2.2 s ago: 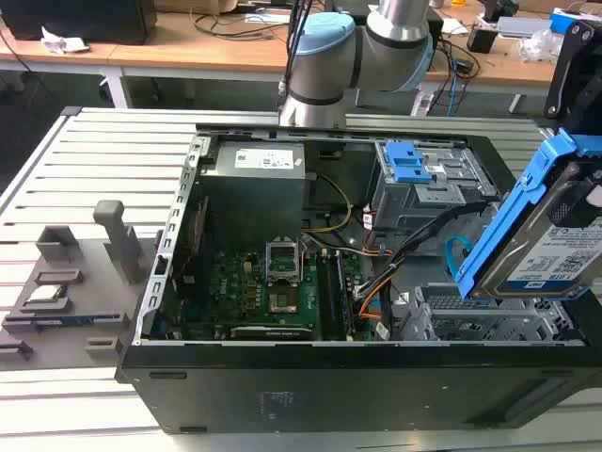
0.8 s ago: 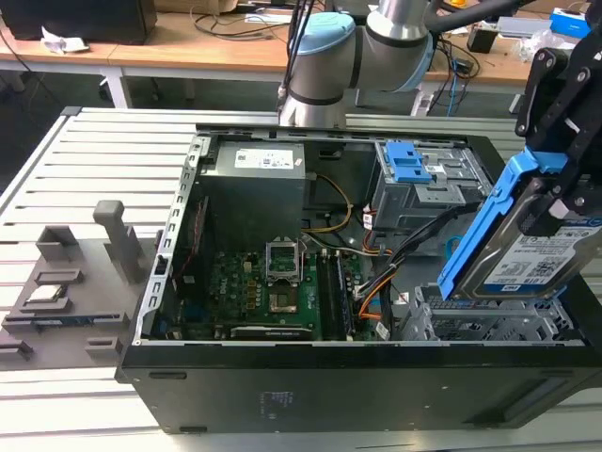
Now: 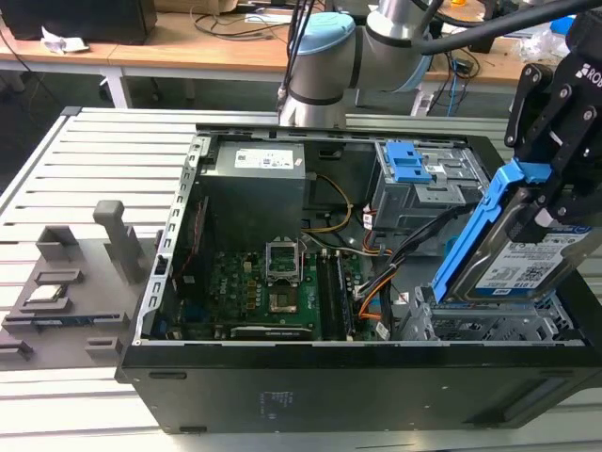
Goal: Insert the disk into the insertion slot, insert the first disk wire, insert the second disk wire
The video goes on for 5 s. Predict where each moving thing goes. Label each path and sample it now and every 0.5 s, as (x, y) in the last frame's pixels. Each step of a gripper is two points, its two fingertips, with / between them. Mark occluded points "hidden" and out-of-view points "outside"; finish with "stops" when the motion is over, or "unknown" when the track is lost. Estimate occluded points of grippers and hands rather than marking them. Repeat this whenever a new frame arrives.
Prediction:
hard disk in blue caddy: (524, 236) (519, 240) (514, 243) (509, 247) (504, 252) (499, 260) (492, 271) (481, 289) (470, 307) (461, 321) (461, 321)
black two-finger gripper: (520, 237)/(515, 225) (514, 241)/(509, 228) (509, 244)/(504, 232) (503, 248)/(499, 236) (499, 253)/(495, 242) (494, 261)/(489, 250) (488, 269)/(484, 257) (485, 270)/(480, 256) (482, 270)/(475, 256) stops

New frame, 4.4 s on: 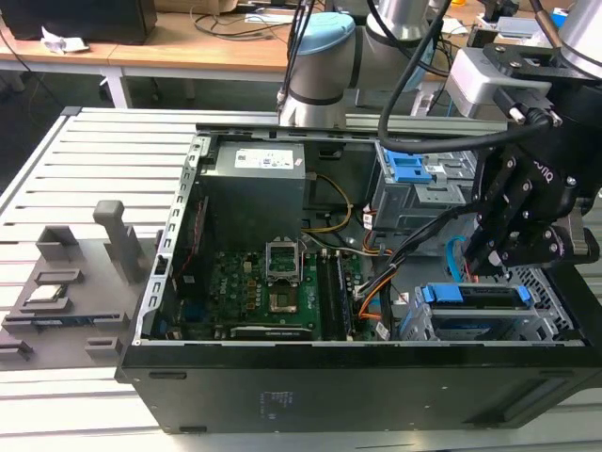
black two-finger gripper: (480, 271)/(472, 255) (479, 269)/(473, 257) (478, 268)/(474, 258) (479, 266)/(475, 259) (486, 266)/(482, 259) (492, 256)/(489, 248) (498, 244)/(494, 237) (497, 242)/(493, 235) (497, 240)/(493, 234) (498, 245)/(491, 231) (498, 250)/(489, 230)

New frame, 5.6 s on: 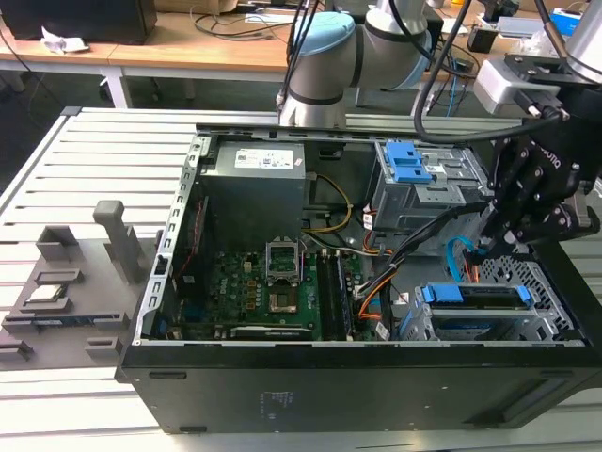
black two-finger gripper: (496, 253)/(487, 233) (494, 255)/(485, 235) (492, 254)/(485, 240) (490, 252)/(487, 246) (491, 255)/(489, 248) (495, 263)/(489, 255) (501, 273)/(490, 264) (505, 279)/(494, 265) (508, 284)/(497, 265) (499, 267)/(488, 249) (495, 256)/(484, 238)

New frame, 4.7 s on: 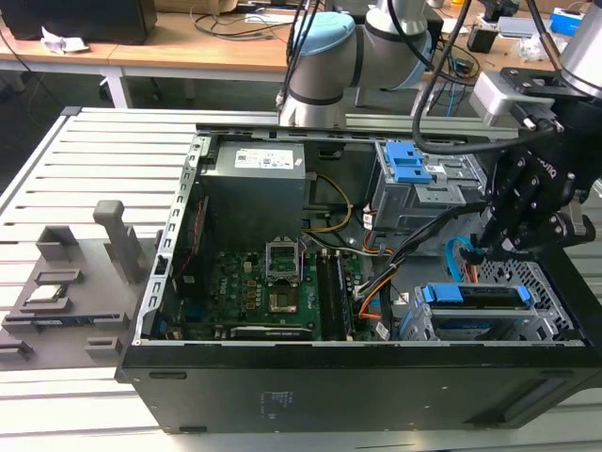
red and orange power cable with black plug: (480, 262) (480, 262) (480, 262) (480, 262) (479, 261) (478, 261) (479, 264) (481, 270) (484, 273) stops
black two-finger gripper: (494, 258)/(483, 241) (495, 254)/(485, 236) (493, 254)/(483, 236) (487, 257)/(478, 241) (487, 255)/(481, 245) (487, 254)/(483, 248) (490, 262)/(486, 256) (494, 275)/(491, 268) (497, 284)/(493, 276) (498, 288)/(494, 280) (498, 290)/(494, 282)

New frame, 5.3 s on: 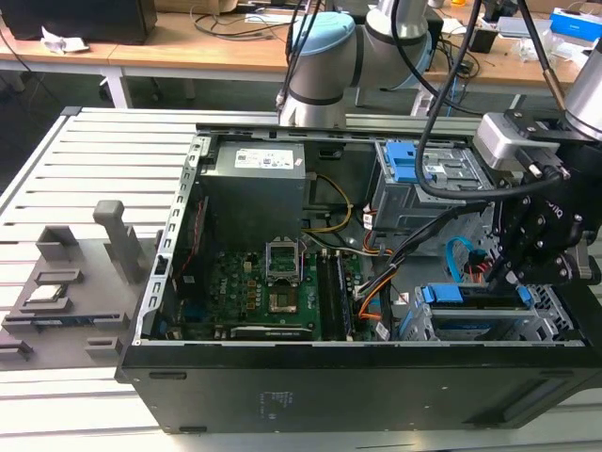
black two-finger gripper: (498, 291)/(494, 283) (498, 293)/(494, 286) (500, 290)/(496, 283) (506, 279)/(502, 272) (512, 269)/(507, 261) (518, 258)/(513, 250) (524, 247)/(518, 239) (522, 249)/(514, 238) (519, 251)/(509, 236) (517, 253)/(505, 234) (510, 256)/(498, 237)

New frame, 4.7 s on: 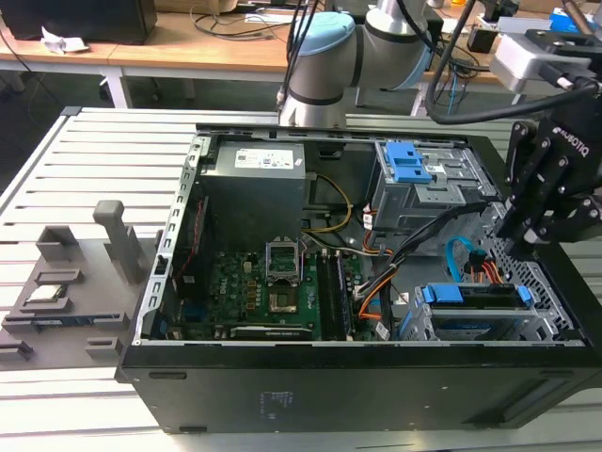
black two-finger gripper: (516, 254)/(503, 234) (505, 257)/(494, 239) (494, 260)/(485, 245) (483, 263)/(477, 251) (474, 266)/(469, 256) (477, 277)/(472, 268) (478, 282)/(474, 274) (479, 286)/(474, 277) (480, 288)/(475, 279) stops

